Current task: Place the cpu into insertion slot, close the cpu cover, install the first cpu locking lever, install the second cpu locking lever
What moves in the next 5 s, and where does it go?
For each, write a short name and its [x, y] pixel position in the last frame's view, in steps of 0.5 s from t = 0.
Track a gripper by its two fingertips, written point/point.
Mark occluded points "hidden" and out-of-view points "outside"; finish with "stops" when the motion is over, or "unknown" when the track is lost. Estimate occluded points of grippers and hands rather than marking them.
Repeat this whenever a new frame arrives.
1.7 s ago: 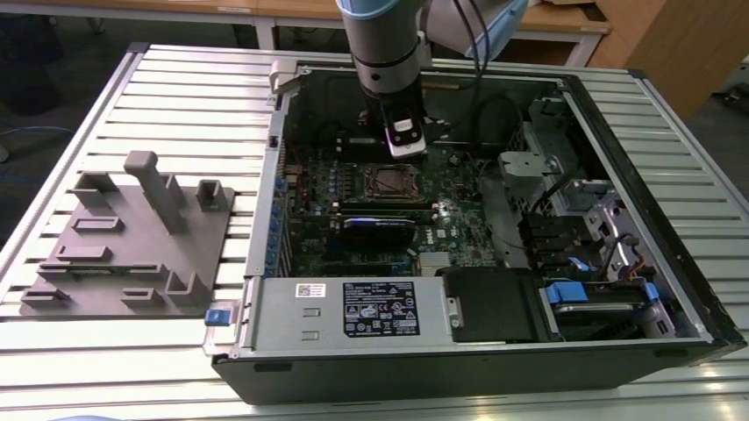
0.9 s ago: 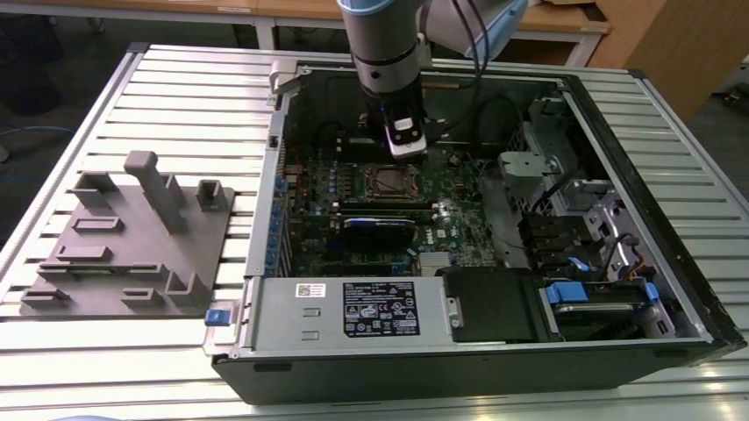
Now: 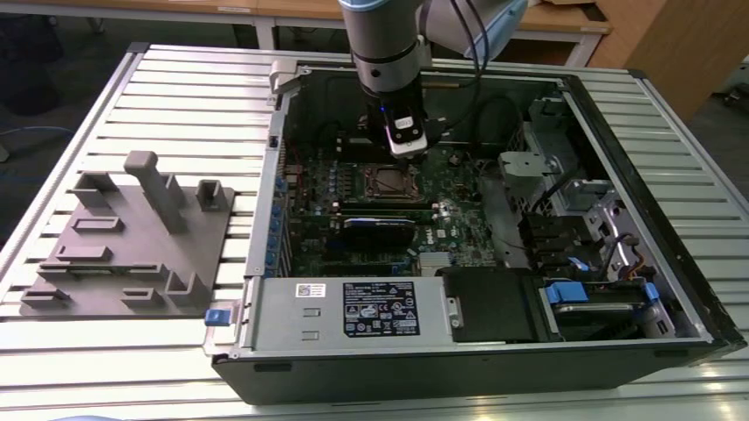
gripper: [405, 167]/[405, 167] [405, 166]/[405, 166] [406, 164]/[406, 163] [406, 164]/[406, 163] [406, 164]/[406, 164] [403, 167]/[403, 167] [394, 172]/[394, 172] [390, 174]/[390, 174] stops

